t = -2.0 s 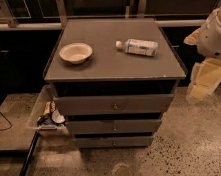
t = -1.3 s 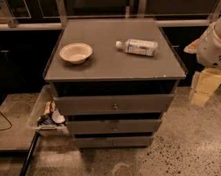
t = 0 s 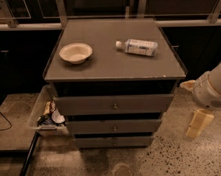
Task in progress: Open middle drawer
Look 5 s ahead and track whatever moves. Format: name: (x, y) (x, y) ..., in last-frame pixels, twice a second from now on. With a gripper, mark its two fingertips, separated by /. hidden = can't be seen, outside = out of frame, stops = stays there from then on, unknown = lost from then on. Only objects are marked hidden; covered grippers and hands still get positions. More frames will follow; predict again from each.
robot gripper: (180, 85)/(189, 139) (174, 101)/(180, 151) (168, 111)/(174, 158) (160, 117)/(169, 162) (153, 124)/(165, 167) (151, 122)/(161, 163) (149, 120)/(156, 159) (146, 116)/(152, 153) (143, 114)/(147, 148) (141, 114)/(146, 149) (136, 114)/(141, 148)

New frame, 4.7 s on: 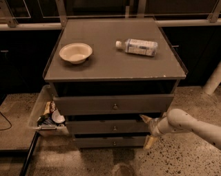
gray drawer with metal knob: (114, 124) (114, 124) (114, 124) (114, 124) (114, 126) (114, 128) (114, 129) (114, 130) (114, 131) (114, 132) (113, 136)
robot gripper: (140, 115)/(145, 149) (135, 114)/(139, 147) (133, 115)/(135, 143) (132, 116)/(133, 139) (132, 119)/(132, 132) (131, 122)/(132, 132) (131, 123)/(132, 133) (131, 124)/(132, 137) (134, 125)/(135, 141) (137, 127)/(138, 143) (138, 133)/(139, 145)

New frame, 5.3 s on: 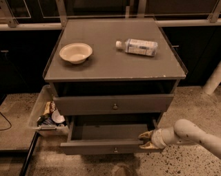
gray drawer with metal knob: (113, 138) (113, 139) (113, 139) (113, 139) (113, 140) (113, 142) (113, 144) stops
robot gripper: (138, 137)/(139, 147) (138, 137)/(140, 152) (138, 137)/(141, 158) (140, 135)/(145, 169) (140, 137)/(142, 167) (140, 141)/(142, 162) (141, 146)/(141, 157) (142, 146)/(142, 157) (142, 146)/(142, 157) (140, 146)/(143, 165) (140, 146)/(143, 165)

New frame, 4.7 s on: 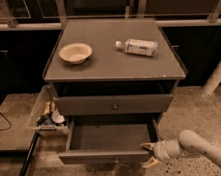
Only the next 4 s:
gray drawer with metal knob: (113, 144) (113, 145) (113, 145) (113, 146) (113, 146) (113, 148) stops
robot gripper: (140, 146)/(143, 167) (140, 147)/(142, 164) (141, 148)/(142, 162) (142, 149)/(142, 160) (142, 149)/(142, 160) (143, 150)/(147, 172) (146, 148)/(155, 175) (148, 145)/(161, 175) (146, 141)/(160, 175)

